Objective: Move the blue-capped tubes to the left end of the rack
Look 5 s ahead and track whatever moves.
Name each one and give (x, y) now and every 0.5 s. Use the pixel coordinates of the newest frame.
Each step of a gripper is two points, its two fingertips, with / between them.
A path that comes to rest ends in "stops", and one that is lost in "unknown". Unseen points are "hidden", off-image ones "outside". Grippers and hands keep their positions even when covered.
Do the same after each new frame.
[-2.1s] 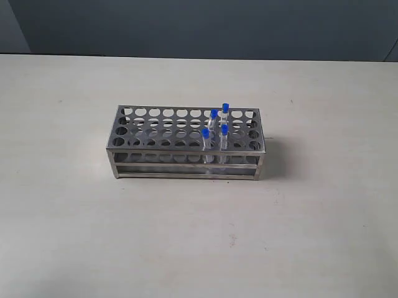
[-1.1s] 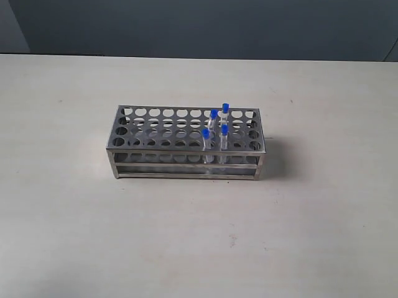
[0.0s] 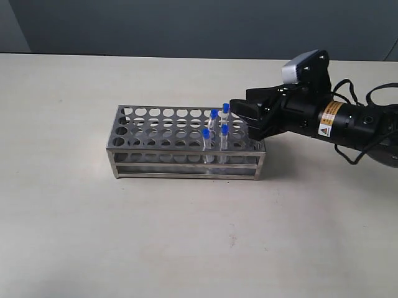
blue-capped clear tube: (223, 124) (223, 124) (224, 124) (226, 93) (210, 67) (138, 66) (129, 105) (128, 113) (127, 116) stops
robot's right gripper: (231, 105)/(247, 94) (213, 106)/(230, 95) (220, 111)/(234, 102) (223, 100)/(229, 97) (208, 32)/(215, 28) (119, 42)/(126, 37) (116, 68)/(122, 64) (115, 89)/(123, 83) (134, 33)/(151, 22) (228, 113)/(244, 104) (219, 127)/(233, 119)

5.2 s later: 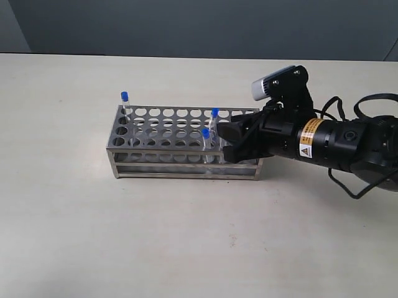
blue-capped clear tube: (223, 148) (224, 148) (225, 128) (193, 82) (135, 74) (126, 100) (126, 112) (129, 127) stops
blue-capped clear tube: (212, 128) (212, 128) (212, 128) (212, 128) (212, 128) (212, 128) (212, 128) (212, 128) (212, 128) hidden (212, 117)
robot's right gripper: (218, 128)/(232, 121) (212, 129)/(226, 122) (219, 130)/(224, 126) (194, 45)/(202, 41) (109, 60)/(117, 55) (112, 84)/(119, 80) (113, 98)/(120, 94) (164, 42)/(182, 34) (201, 100)/(220, 90) (202, 121)/(219, 112) (207, 111)/(214, 107)

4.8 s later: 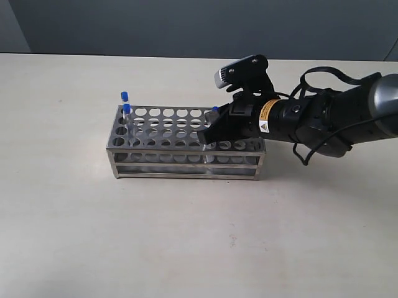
blue-capped clear tube: (212, 128) (184, 85) (134, 72) (121, 116) (121, 129) (119, 138) (119, 138) (119, 138) (119, 138) hidden hidden
blue-capped clear tube: (208, 151) (208, 151) (208, 151) (208, 151) (208, 151) (208, 151) (208, 151) (185, 109) (148, 63) (118, 115) (105, 115)
robot's right gripper: (208, 118)/(214, 115) (195, 51)/(203, 47) (106, 68)/(115, 62) (111, 107)/(119, 101) (106, 120)/(119, 109) (141, 65)/(156, 55) (194, 126)/(216, 111) (196, 132)/(202, 128) (117, 39)/(126, 34) (94, 108)/(101, 102) (86, 102)/(93, 96)

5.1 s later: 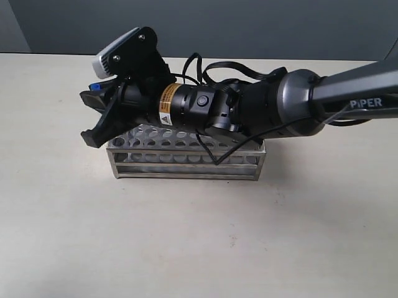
blue-capped clear tube: (103, 112) (116, 133) (119, 147) (121, 150) stops
robot's right gripper: (82, 97)/(90, 91) (98, 120)/(105, 115) (100, 120)/(118, 105) outside outside outside outside outside stops

